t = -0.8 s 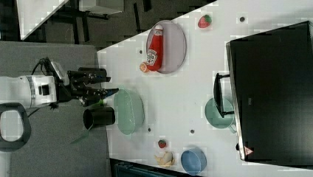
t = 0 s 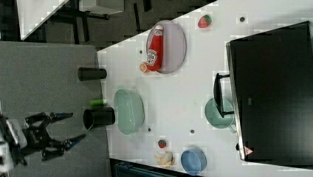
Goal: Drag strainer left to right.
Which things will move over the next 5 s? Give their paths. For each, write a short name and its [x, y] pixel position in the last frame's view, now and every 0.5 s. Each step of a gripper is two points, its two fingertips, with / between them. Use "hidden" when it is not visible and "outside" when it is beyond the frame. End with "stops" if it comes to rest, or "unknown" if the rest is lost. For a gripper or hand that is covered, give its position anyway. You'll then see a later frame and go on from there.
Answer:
green oval strainer: [129, 111] [129, 111] [129, 111] [129, 111] [131, 111] [133, 110] [136, 110] [143, 109] [151, 108] [161, 106] [171, 105]
robot gripper: [73, 114]/[86, 135] [90, 116]/[97, 135] [108, 114]/[110, 131] [126, 107]/[127, 124] [131, 104]/[132, 121] [136, 102]/[138, 119] [142, 99]/[144, 117] [150, 98]/[152, 117] [159, 97]/[161, 116] [170, 94]/[173, 115] [181, 91]/[184, 113]

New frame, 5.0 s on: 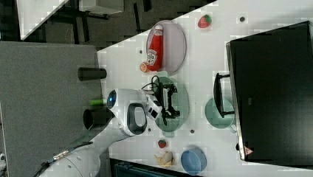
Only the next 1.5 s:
green oval strainer: [171, 105] [177, 105] [183, 105] [189, 105]
robot gripper: [180, 91]/[183, 113] [184, 91]/[188, 113] [188, 92]/[192, 113] [192, 92]/[196, 113]

